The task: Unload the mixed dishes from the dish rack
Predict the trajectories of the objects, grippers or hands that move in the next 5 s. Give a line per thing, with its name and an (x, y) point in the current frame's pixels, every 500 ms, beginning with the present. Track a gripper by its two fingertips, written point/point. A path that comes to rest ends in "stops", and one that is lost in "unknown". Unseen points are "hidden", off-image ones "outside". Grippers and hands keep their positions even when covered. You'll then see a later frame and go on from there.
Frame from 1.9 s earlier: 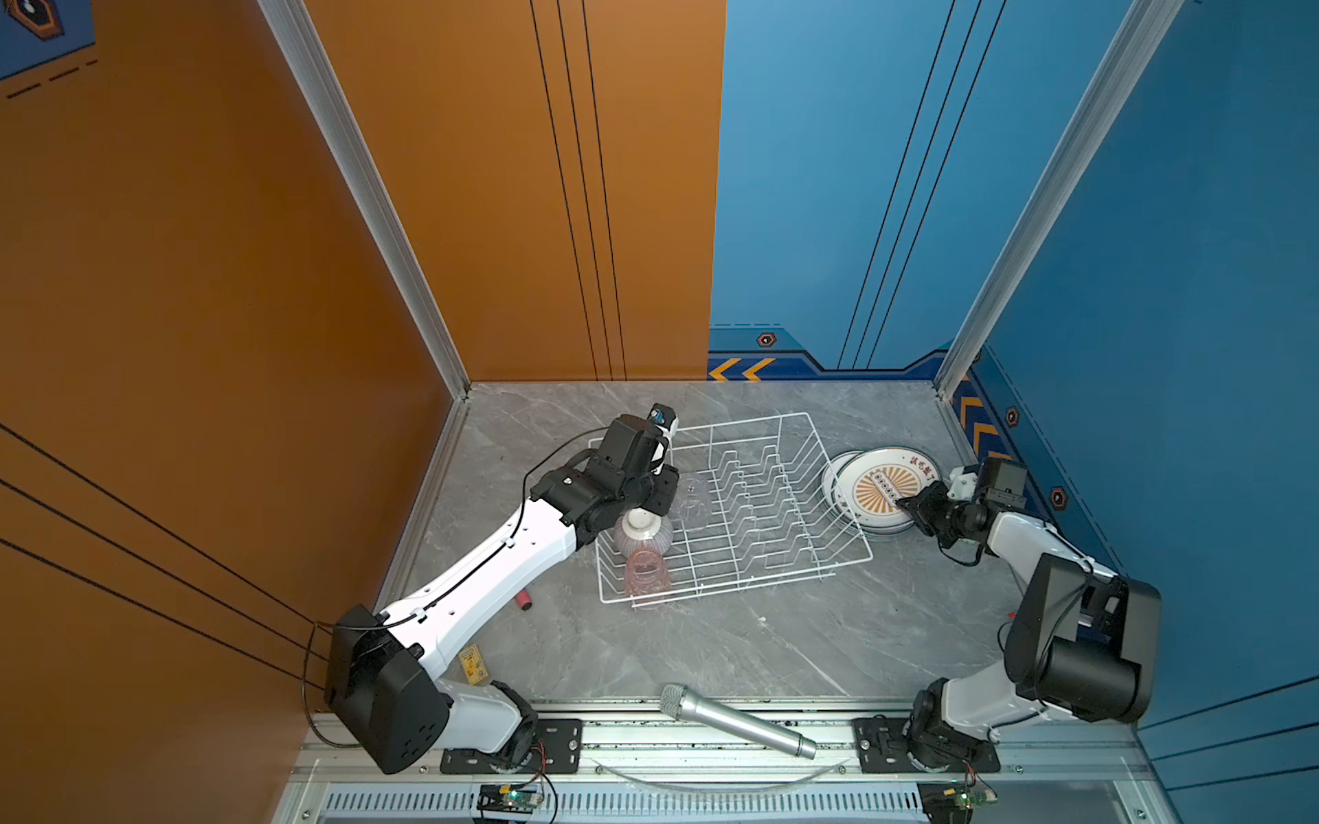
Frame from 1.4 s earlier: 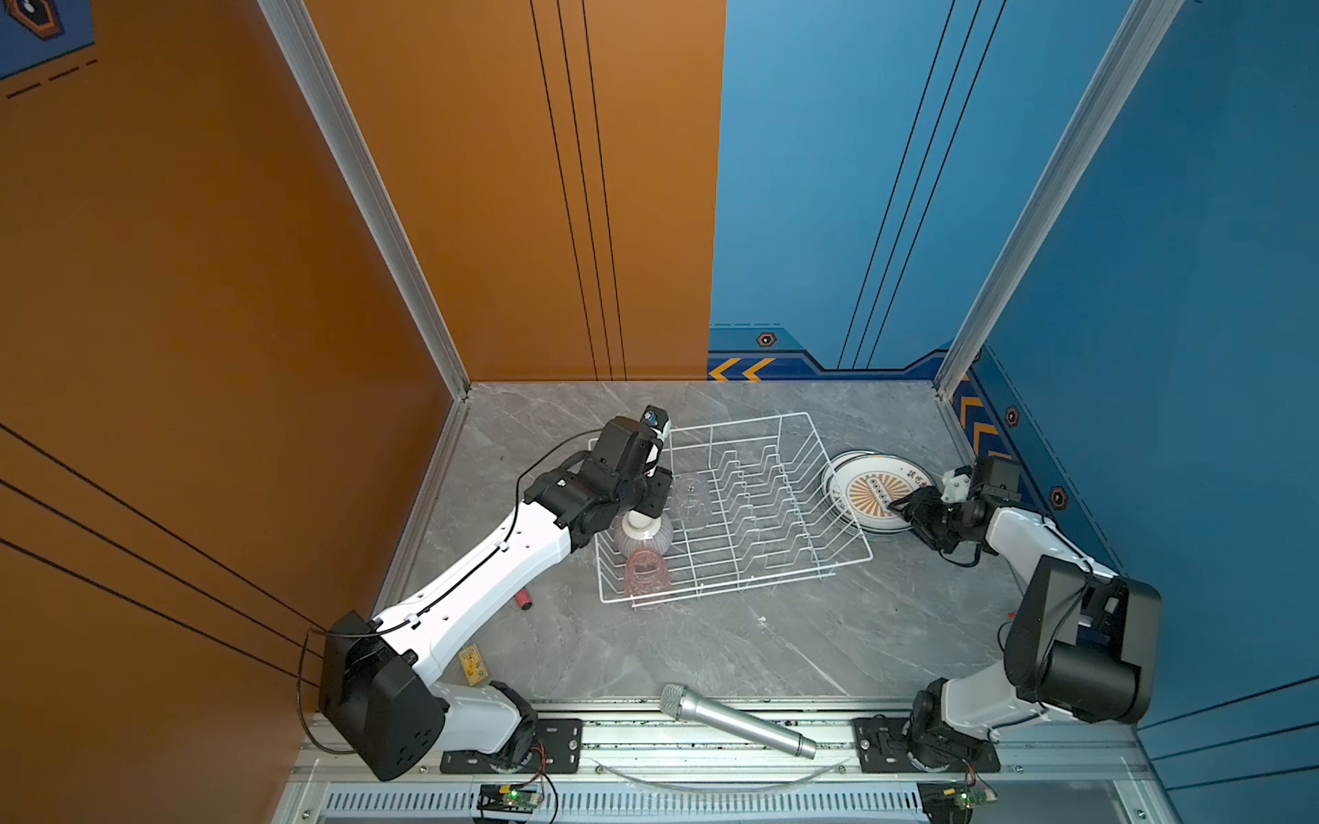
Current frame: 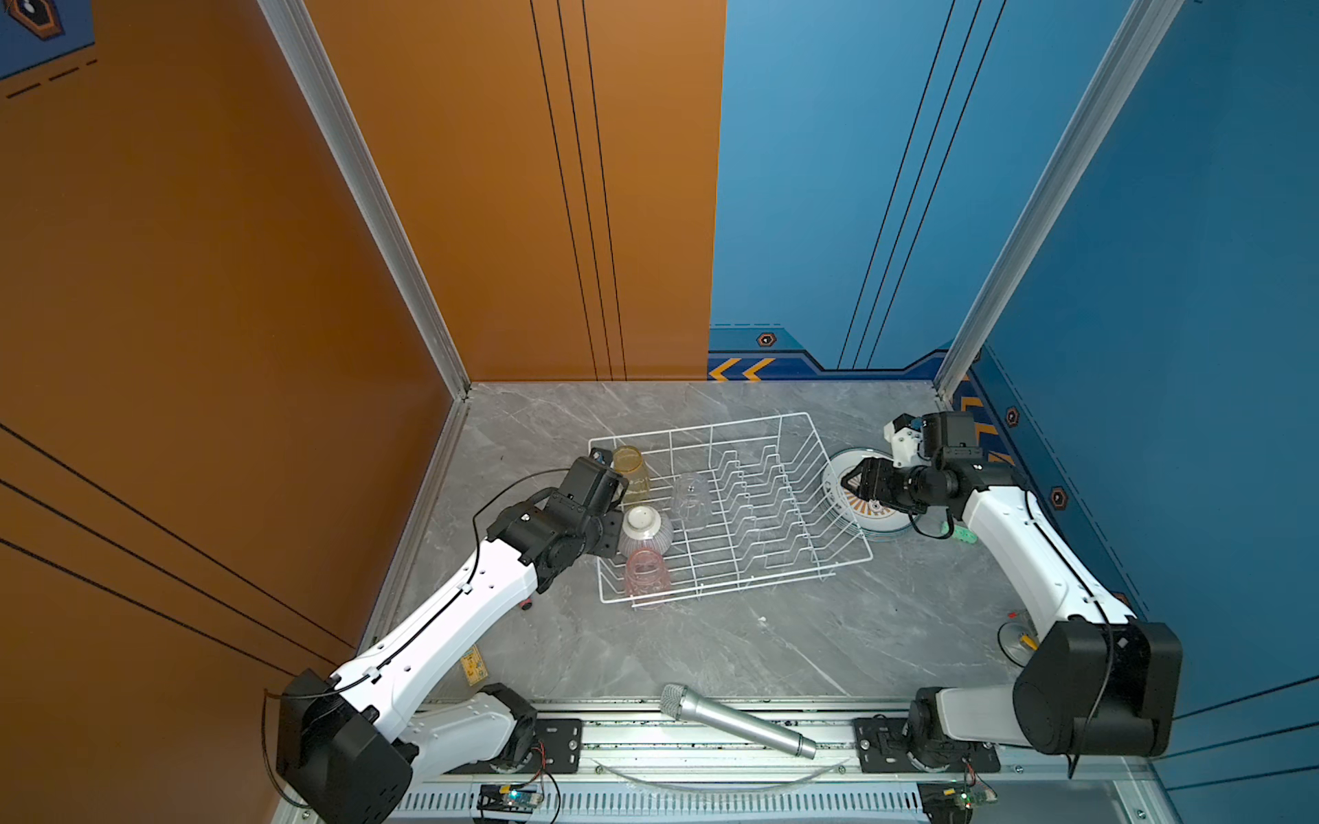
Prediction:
robot's left gripper: (585, 520)/(611, 525) (572, 539)/(599, 540) (597, 536)/(603, 536) (596, 521)/(600, 521) (595, 514)/(609, 514) (599, 499)/(624, 505) (651, 463)/(678, 480) (686, 448)/(724, 480) (673, 463)/(716, 490) (682, 474)/(715, 492) (682, 471)/(716, 489)
robot's right gripper: (845, 482)/(874, 492) (831, 492)/(855, 498) (830, 497)/(845, 501) (838, 502)/(839, 502) (835, 492)/(837, 493) (822, 474)/(855, 481) stops

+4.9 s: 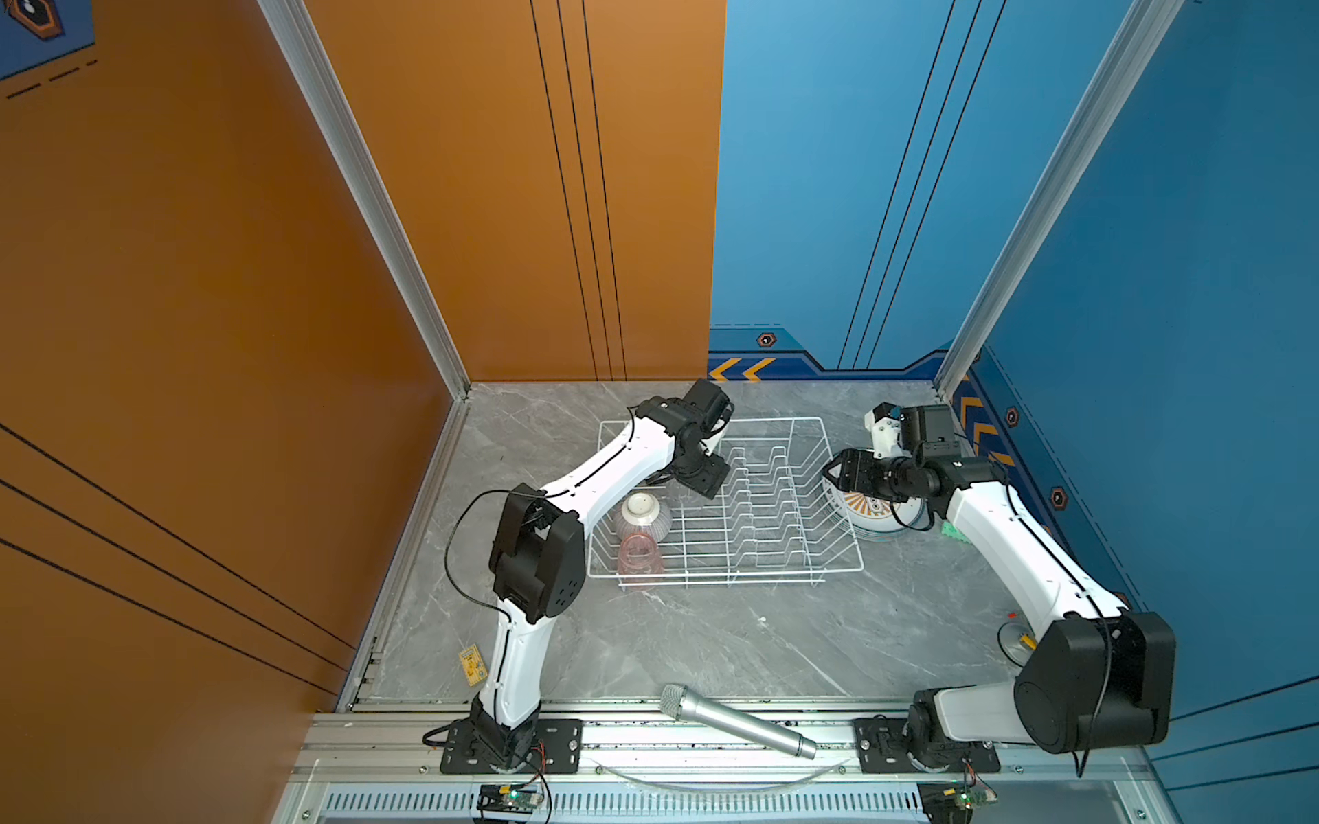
clear glass: hidden hidden (695, 488) (695, 488) (696, 485) (714, 469) (732, 453) (742, 441) (752, 435) (763, 431) (767, 427)
robot's left gripper: (681, 471)/(715, 488) (680, 467)/(720, 490) (669, 461)/(711, 484) (671, 469)/(704, 486) (675, 470)/(704, 484) (683, 451)/(713, 462) (705, 438)/(733, 445) (715, 430)/(740, 433) (722, 426)/(745, 429) (738, 427)/(757, 429) (742, 423)/(759, 424)
robot's right gripper: (827, 471)/(859, 478) (825, 473)/(857, 481) (824, 475)/(856, 483) (825, 475)/(857, 483) (822, 476)/(852, 484) (791, 474)/(807, 482) (773, 465)/(775, 469) (773, 455)/(773, 459) (774, 465)/(776, 469) (774, 438)/(773, 441) (775, 429)/(774, 430)

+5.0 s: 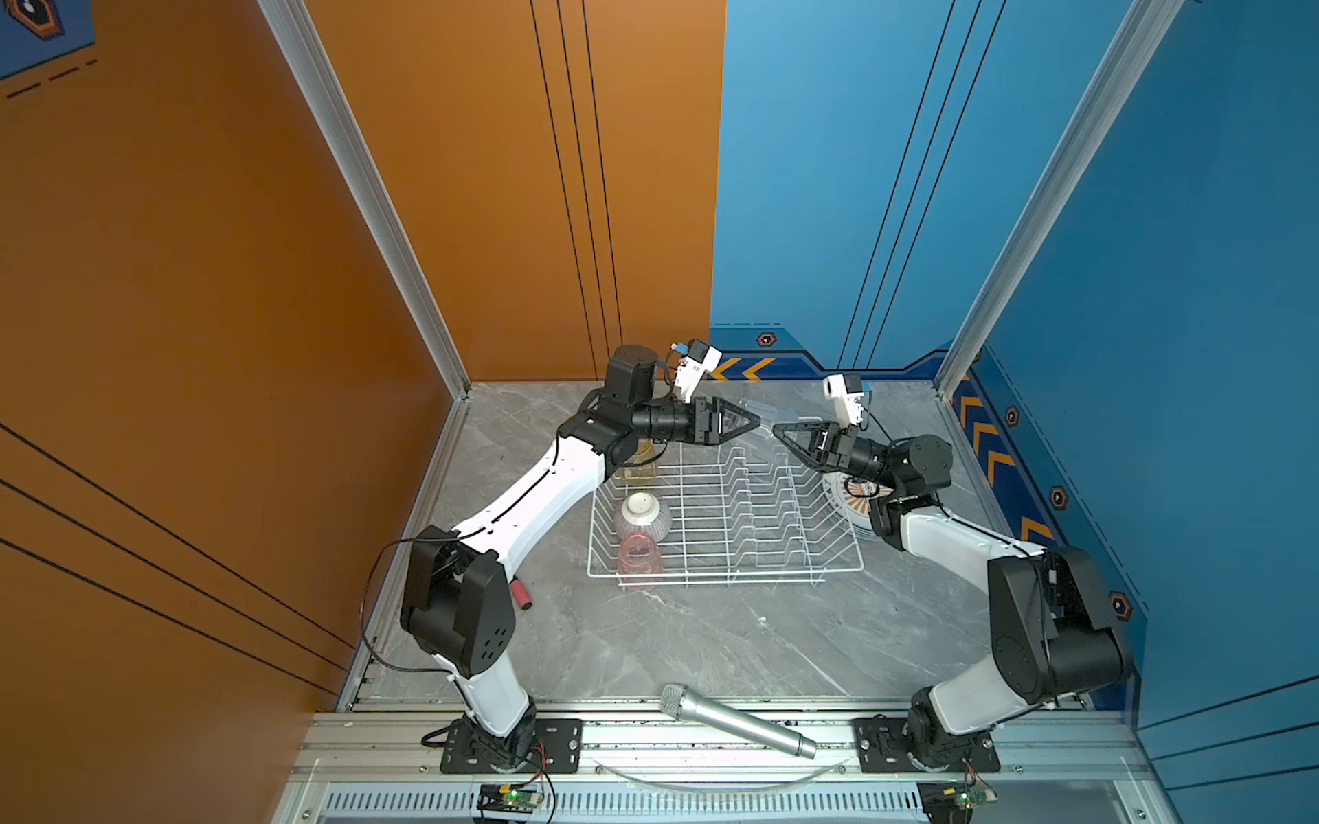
clear glass: (767, 426) (776, 438) (781, 501) hidden hidden hidden (785, 616) stops
pink translucent cup: (639, 554) (639, 554) (639, 554) (639, 554) (639, 554) (639, 554) hidden hidden hidden (647, 544) (675, 523)
robot's left gripper: (742, 423)/(759, 424) (699, 420)/(734, 430) (630, 463)/(676, 477) (611, 489)/(659, 505) (612, 515)/(661, 532) (610, 530)/(662, 547) (608, 539)/(661, 556) (612, 547)/(661, 563) (624, 550)/(661, 561) (622, 538)/(659, 545) (651, 509)/(685, 512)
robot's right gripper: (775, 429)/(773, 430) (784, 430)/(783, 430) (785, 533)/(786, 533) (793, 630)/(794, 628) (775, 631)/(777, 630) (763, 635)/(782, 620) (735, 625)/(769, 595) (741, 610)/(778, 583) (746, 605)/(782, 582) (737, 585)/(769, 568) (731, 557)/(749, 550)

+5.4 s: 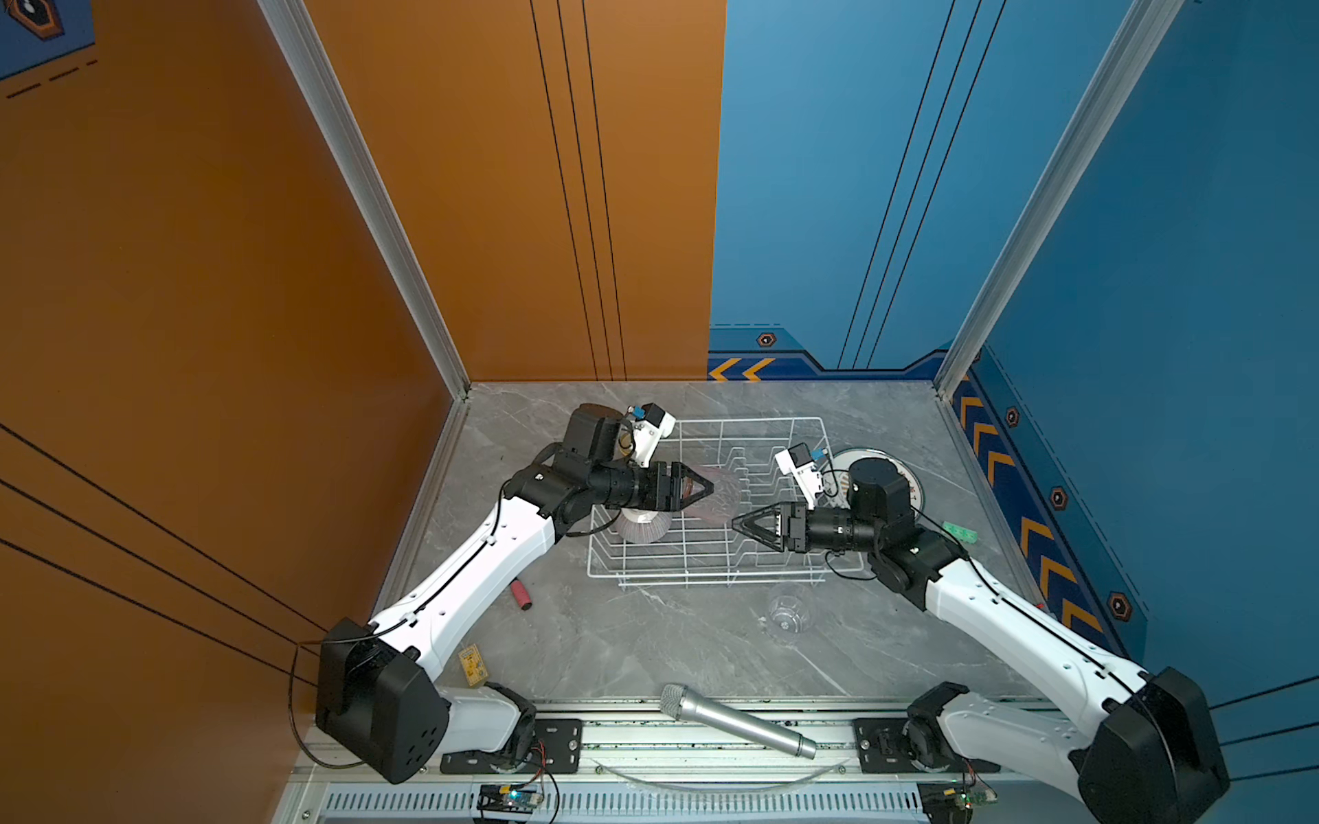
pink translucent cup: (709, 496) (725, 482) (731, 476) (731, 483) (725, 540) hidden hidden hidden (732, 606) stops
robot's left gripper: (683, 488)/(710, 488) (703, 480)/(723, 478) (714, 474)/(730, 472) (709, 479)/(735, 476) (642, 463)/(686, 465) (592, 482)/(645, 484) (591, 483)/(645, 488) (593, 485)/(647, 492) (593, 493)/(647, 500) (599, 486)/(652, 495) (608, 458)/(657, 465)
robot's right gripper: (735, 523)/(745, 522) (735, 499)/(741, 497) (739, 485)/(739, 485) (734, 489)/(734, 489) (730, 546)/(731, 545) (725, 623)/(726, 622) (723, 631)/(723, 630) (721, 627)/(722, 626) (718, 629)/(725, 619) (703, 632)/(727, 598) (718, 580)/(747, 552)

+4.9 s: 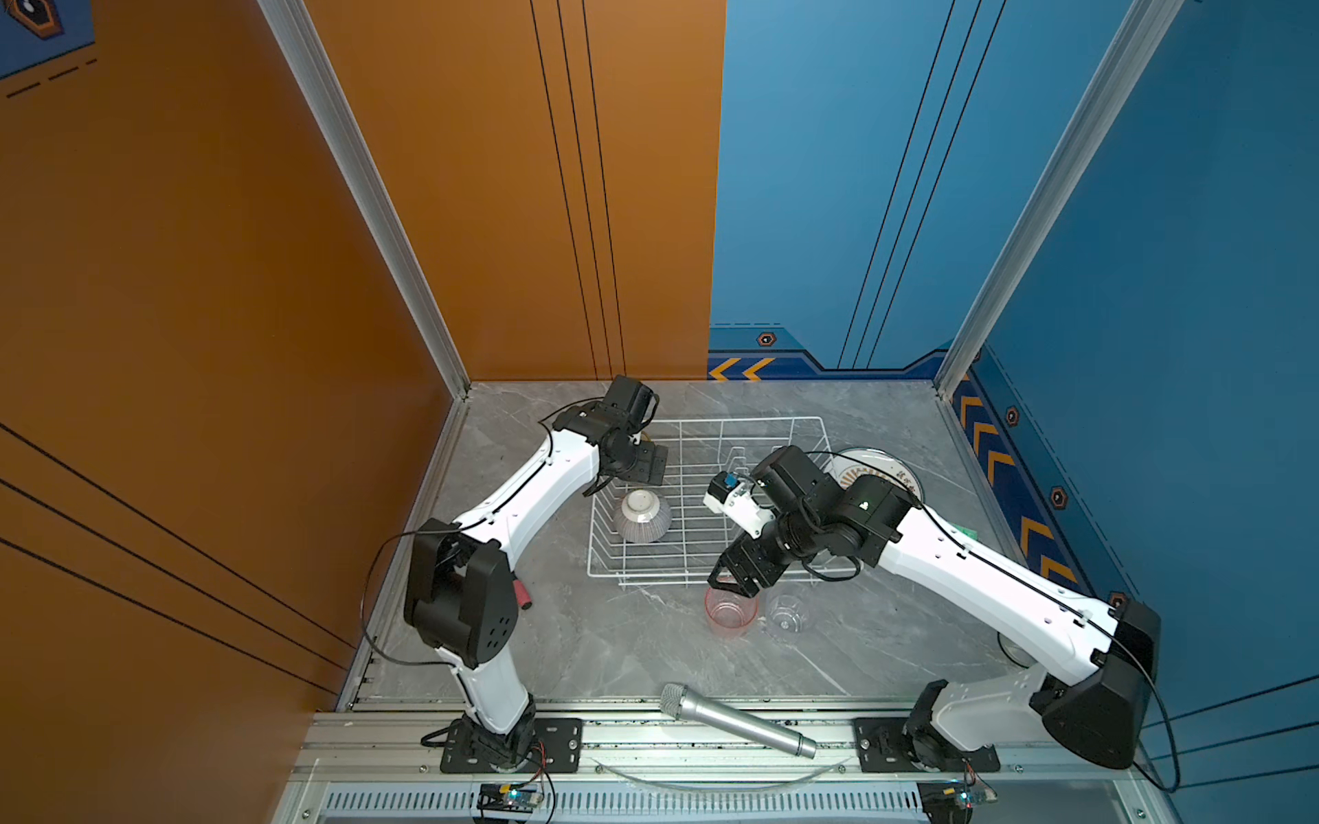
yellow translucent cup: hidden (637, 455) (637, 455) (637, 455) (640, 455) (647, 455) (649, 456) (649, 457) (652, 455) (670, 444) (708, 441)
robot's left gripper: (606, 463)/(656, 471) (615, 447)/(662, 455) (619, 451)/(663, 460) (627, 453)/(659, 461) (634, 457)/(654, 461) (634, 438)/(666, 444) (632, 443)/(674, 451) (636, 444)/(675, 452) (640, 445)/(673, 452) (650, 423)/(684, 429) (686, 433)/(715, 432)
robot's right gripper: (713, 582)/(741, 552) (728, 570)/(758, 547) (733, 562)/(762, 542) (732, 560)/(762, 541) (729, 555)/(758, 539) (730, 541)/(754, 531) (733, 535)/(757, 526) (736, 533)/(760, 526) (737, 533)/(761, 526) (726, 511)/(743, 508) (732, 472)/(740, 474)

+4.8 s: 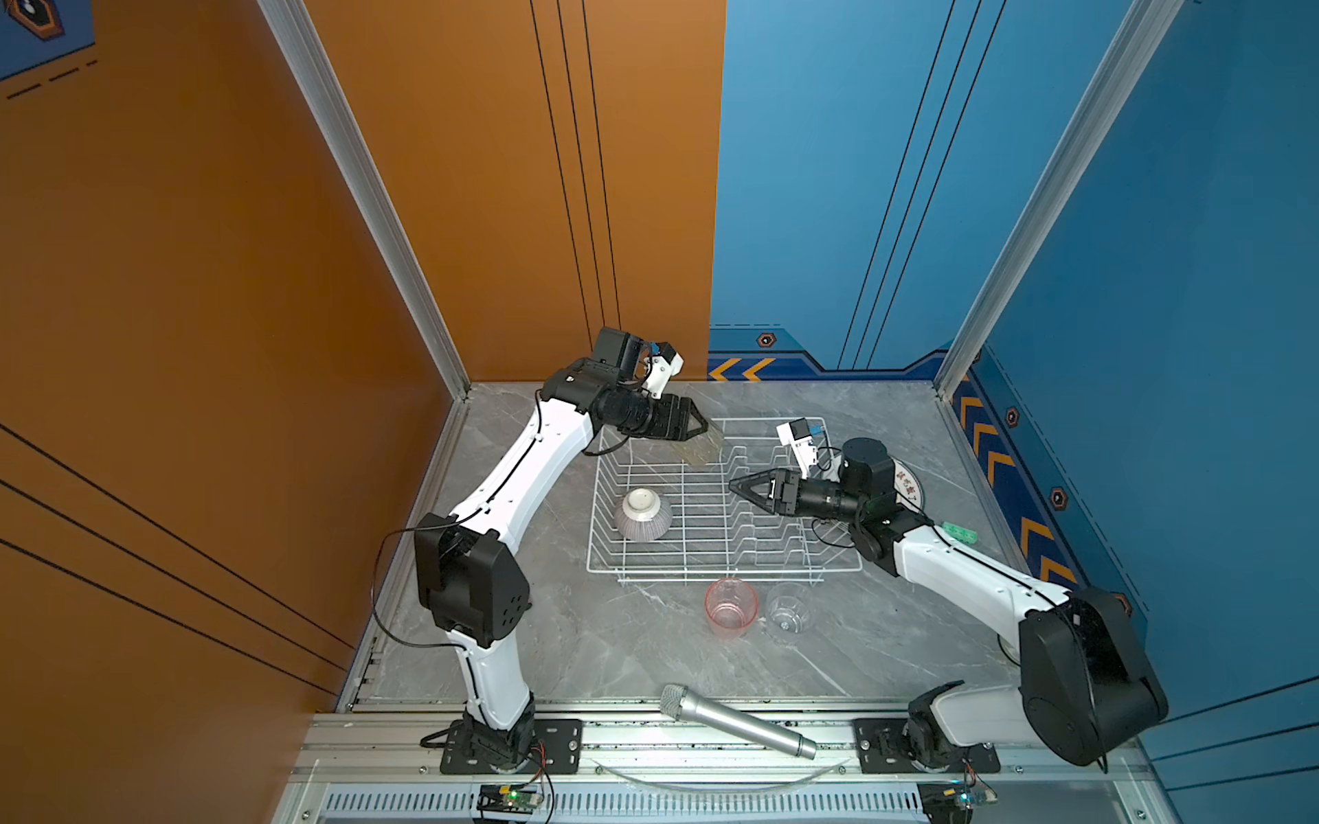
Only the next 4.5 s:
yellow translucent cup: (699, 439) (728, 445) (742, 437) (727, 466) (678, 564) hidden hidden hidden (674, 602) (674, 602)
robot's left gripper: (674, 426)/(706, 427) (707, 437)/(731, 434) (727, 428)/(744, 420) (687, 412)/(726, 413) (589, 442)/(644, 444) (571, 452)/(627, 451) (576, 455)/(630, 457) (579, 461)/(632, 464) (600, 474)/(651, 485) (623, 496)/(663, 511)
robot's right gripper: (731, 484)/(742, 487) (736, 453)/(738, 454) (741, 441)/(740, 441) (730, 467)/(730, 467) (682, 619)/(683, 617) (683, 632)/(683, 630) (674, 631)/(674, 630) (673, 644)/(678, 615) (683, 579)/(703, 529) (746, 527)/(781, 500)

